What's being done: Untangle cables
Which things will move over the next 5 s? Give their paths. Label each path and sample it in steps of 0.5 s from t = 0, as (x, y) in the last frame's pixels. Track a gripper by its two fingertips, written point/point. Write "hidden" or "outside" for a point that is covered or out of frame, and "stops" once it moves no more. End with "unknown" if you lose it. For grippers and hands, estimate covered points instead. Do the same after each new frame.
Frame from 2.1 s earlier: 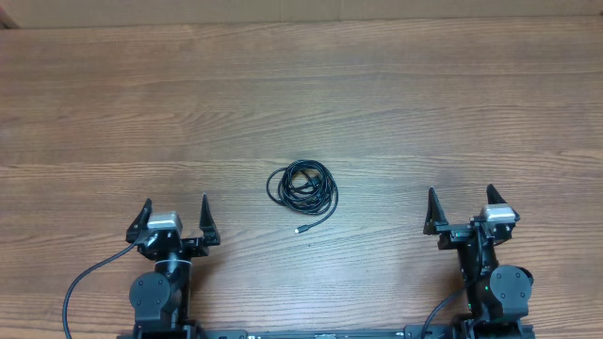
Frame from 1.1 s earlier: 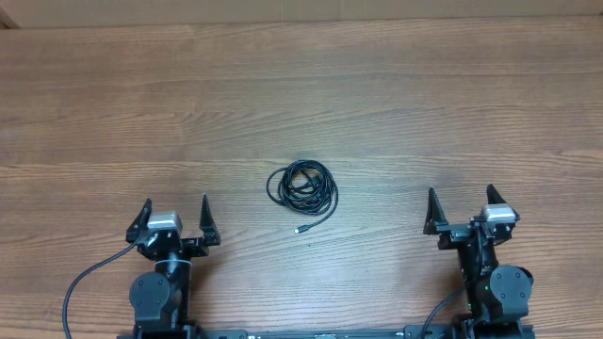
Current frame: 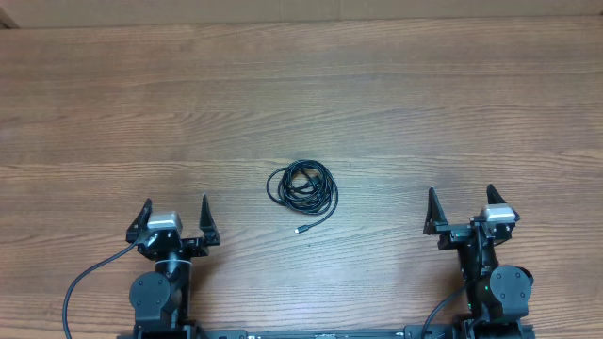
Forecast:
short black cable: (303, 185) (303, 185) (303, 185) (303, 185) (303, 185) (303, 185) (303, 185) (303, 185) (303, 184) (304, 179) (308, 162)
black cable with silver plug: (309, 192) (309, 192) (309, 192) (309, 192) (309, 192) (309, 192) (309, 192) (309, 192) (309, 192) (309, 190) (309, 179)
robot's left gripper: (151, 203)/(201, 198) (151, 203)/(201, 198) (151, 189)/(206, 191) (146, 180)/(207, 190) (163, 123)/(219, 139) (224, 123)/(263, 135) (235, 149)/(276, 151) (265, 161)/(295, 160) (276, 168)/(294, 167) (288, 169)/(288, 169) (303, 139)/(303, 139)
robot's right gripper: (435, 189)/(486, 187) (424, 192)/(475, 184) (386, 226)/(427, 188) (395, 214)/(438, 184) (414, 191)/(461, 170) (372, 181)/(395, 156) (366, 159)/(394, 164) (337, 160)/(370, 169) (332, 162)/(364, 171) (332, 163)/(364, 171) (328, 159)/(357, 170)

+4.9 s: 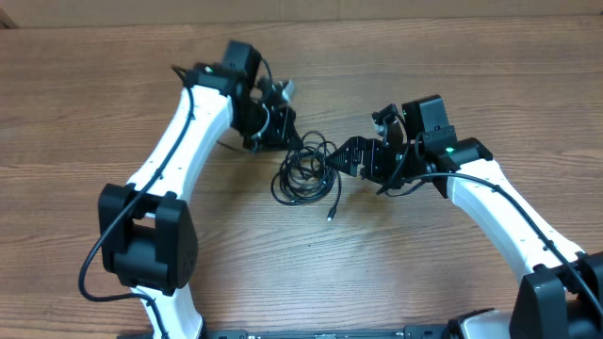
short black cable: (308, 163) (308, 157) (312, 141) (314, 127) (308, 125) (306, 122) (308, 119) (306, 112) (291, 88) (276, 74) (261, 75)
black cable with silver plug: (310, 180) (307, 175) (305, 168) (303, 162) (299, 164) (298, 164) (297, 162) (299, 160) (304, 161) (308, 161) (309, 160)
thin black USB cable: (302, 179) (301, 178) (300, 176) (299, 175) (298, 175) (298, 175) (298, 175) (299, 172) (307, 163) (309, 156) (304, 151)
robot's left gripper: (300, 146)/(300, 146) (316, 134)/(316, 134) (322, 92)/(322, 92) (320, 90)/(320, 90) (311, 88)/(311, 88) (307, 80)/(307, 80) (312, 77)/(312, 77) (303, 78)/(303, 78) outside outside outside
robot's right gripper: (329, 162)/(360, 172) (327, 149)/(351, 161) (328, 138)/(344, 147) (326, 126)/(346, 134) (322, 138)/(337, 140) (308, 153)/(324, 152) (302, 152)/(319, 151) (305, 152)/(305, 152) (333, 163)/(333, 163) (344, 161)/(344, 161) (344, 162)/(344, 162)

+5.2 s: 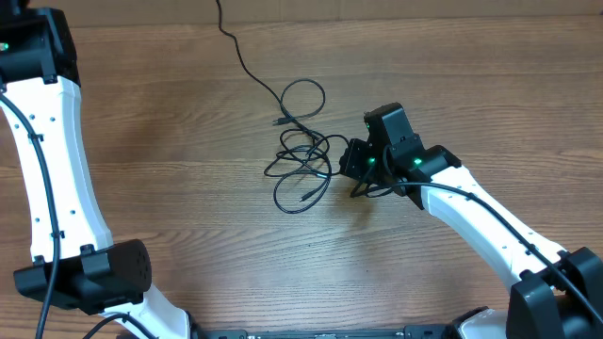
short black cable: (254, 75) (229, 75) (195, 79) (128, 112) (111, 125) (111, 125) (111, 125) (111, 125) (111, 125) (111, 134) (96, 69)
robot's left gripper: outside outside outside outside (8, 25)/(10, 22) (38, 111)/(72, 88) (70, 159)/(95, 128) (80, 161)/(100, 131) (90, 151)/(95, 143) (89, 146)/(89, 146) (12, 32)/(13, 32)
robot's right gripper: (344, 162)/(344, 162) (345, 162)/(345, 162) (346, 162)/(346, 162) (346, 163)/(346, 163) (345, 162)/(347, 162) (326, 155)/(365, 169) (327, 151)/(364, 167) (327, 147)/(365, 163) (344, 141)/(381, 160) stops

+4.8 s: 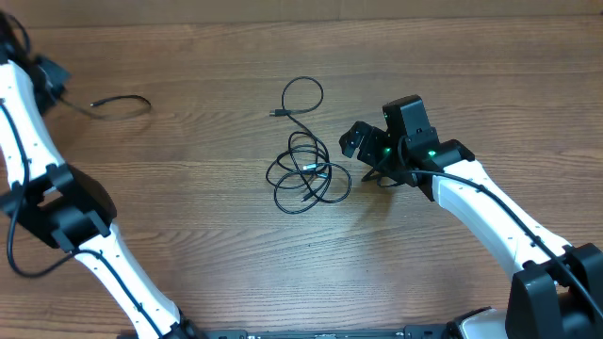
short black cable: (94, 102) (99, 19) (168, 45) (185, 40) (155, 50) (121, 76) (121, 78) (121, 78) (117, 79) (107, 82) (75, 88)
robot's left gripper: (54, 92)/(55, 92) outside outside outside (68, 6)/(71, 2) (4, 71)/(23, 41) (76, 74)/(106, 49) (87, 91)/(113, 71) (90, 95)/(107, 82) (91, 97)/(91, 97) (12, 98)/(8, 68)

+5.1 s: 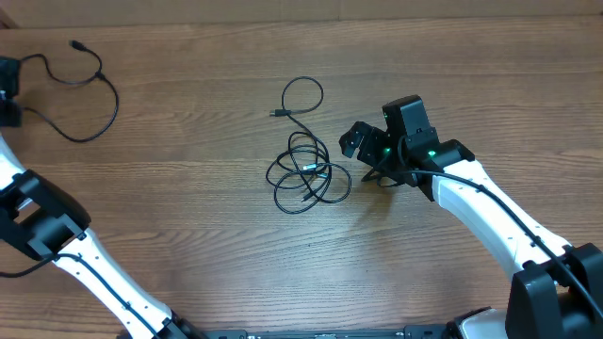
short black cable: (66, 89) (62, 88) (58, 87) (60, 83) (65, 78) (71, 74) stops
black cable with silver plug: (308, 170) (308, 170) (308, 170) (308, 170) (308, 170) (308, 170) (308, 170) (308, 170) (308, 170) (306, 164) (303, 134)
robot's left gripper: (19, 102)/(18, 61) (76, 108)/(100, 76) (93, 110)/(123, 101) (111, 95)/(111, 95) (107, 35)/(110, 31) (111, 73)/(129, 42) (186, 60)/(210, 33) (272, 123)/(312, 119) (279, 154)/(312, 155) (292, 153)/(292, 153) (293, 98)/(293, 98)
robot's right gripper: (344, 141)/(381, 160) (344, 141)/(381, 160) (344, 141)/(381, 160) (344, 141)/(381, 160) (344, 141)/(381, 160) (344, 141)/(381, 160) (345, 145)/(378, 166) (405, 126)/(429, 158) (411, 126)/(436, 158) (415, 126)/(442, 158) (416, 126)/(442, 158)

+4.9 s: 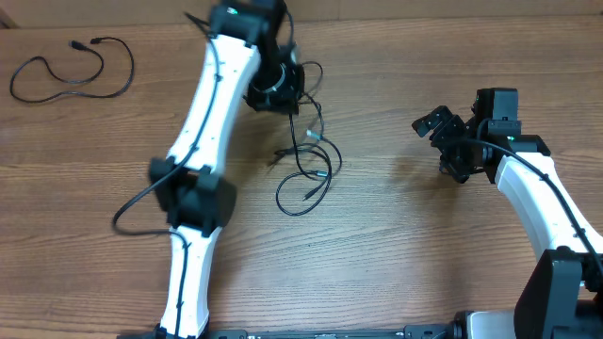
black cable with silver plug: (305, 141) (293, 106) (292, 83) (302, 77) (304, 73) (288, 66) (271, 59) (254, 52) (130, 85) (71, 108) (61, 127)
thin black USB cable: (304, 144) (307, 140) (307, 136) stops
robot's left gripper: (296, 112)/(296, 112) (274, 58)/(274, 58) outside outside outside outside outside outside outside outside outside

